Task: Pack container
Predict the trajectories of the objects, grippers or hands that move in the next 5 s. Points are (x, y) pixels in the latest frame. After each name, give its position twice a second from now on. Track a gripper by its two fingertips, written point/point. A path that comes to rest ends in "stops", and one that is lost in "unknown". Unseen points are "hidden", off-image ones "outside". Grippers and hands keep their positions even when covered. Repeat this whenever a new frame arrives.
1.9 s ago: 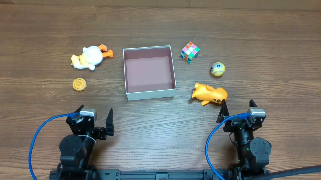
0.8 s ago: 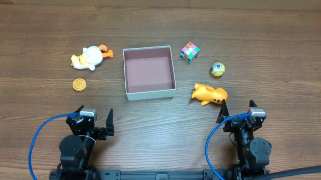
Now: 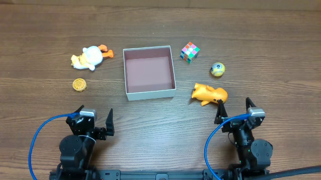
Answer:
robot's right gripper: (220, 101)/(245, 99) (223, 103)/(249, 101) (195, 86)/(210, 89) (208, 73)/(230, 77) (208, 60)/(233, 64) (205, 55)/(228, 58) (187, 35)/(209, 44) (182, 42)/(200, 55) (183, 47)/(200, 60) (187, 48)/(199, 57) (188, 52)/(200, 59)

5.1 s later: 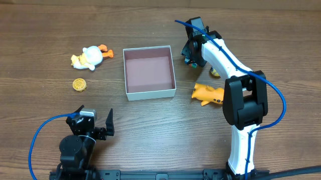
multicolored puzzle cube: (193, 57) (194, 58) (196, 43) (189, 53) (189, 53) (189, 53) (189, 53) (189, 53) (189, 54) (190, 55) (191, 51)
robot's right gripper: (189, 53)/(200, 60) (190, 55)/(201, 59) (191, 39)/(204, 42) (179, 41)/(193, 42) (183, 33)/(199, 35) (179, 42)/(197, 44) (182, 47)/(200, 50) (182, 48)/(200, 50) (182, 54)/(197, 56) (183, 55)/(196, 56) (185, 52)/(197, 54)

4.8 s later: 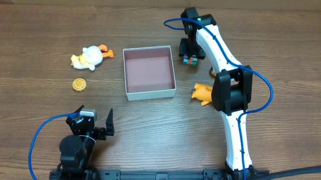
multicolored puzzle cube: (191, 56) (193, 44) (184, 48) (170, 50) (156, 53) (163, 54) (166, 55) (165, 56) (165, 57) stops
robot's right gripper: (185, 56)/(197, 57) (186, 43)/(199, 45) (176, 50)/(190, 50) (161, 57)/(175, 55) (149, 53)/(162, 51) (157, 56)/(170, 54) (160, 55)/(172, 54) (159, 55)/(172, 54) (158, 58)/(171, 56) stops

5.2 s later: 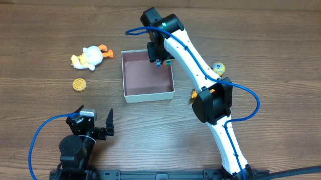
multicolored puzzle cube: (164, 58) (161, 63) (160, 64) (160, 64) (160, 64) (160, 64) (166, 65) (169, 65) stops
robot's right gripper: (155, 59)/(169, 57) (152, 61)/(172, 57) (145, 56)/(161, 53) (144, 60)/(149, 59) (143, 61)/(146, 60) (148, 61)/(152, 61) (152, 60)/(160, 58) (149, 65)/(161, 62) (156, 47)/(173, 45) (203, 39)/(220, 45) (206, 57)/(222, 62)

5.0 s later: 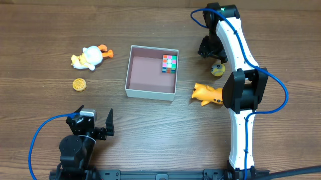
yellow one-eyed ball: (217, 69) (218, 69) (218, 70) (217, 63) (216, 57) (196, 42) (157, 53) (154, 55) (153, 58) (153, 61) (153, 60)
robot's right gripper: (206, 57)/(222, 62) (209, 60)/(225, 65) (208, 68)/(224, 72) (210, 70)/(220, 72) (211, 57)/(221, 60) (190, 44)/(200, 45) (153, 55)/(162, 54) (149, 54)/(159, 52) (149, 61)/(158, 59) (147, 64)/(163, 61) (148, 66)/(165, 63)

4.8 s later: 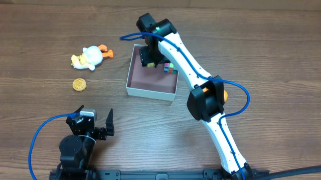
robot's right gripper: (147, 64)/(163, 61) (146, 59)/(164, 55) (140, 52)/(161, 47) (145, 47)/(167, 44) (186, 29)/(208, 35) (197, 16)/(225, 22) (202, 12)/(231, 17) (214, 33)/(245, 39) (206, 82)/(232, 88) (202, 88)/(221, 92) (205, 91)/(219, 94)

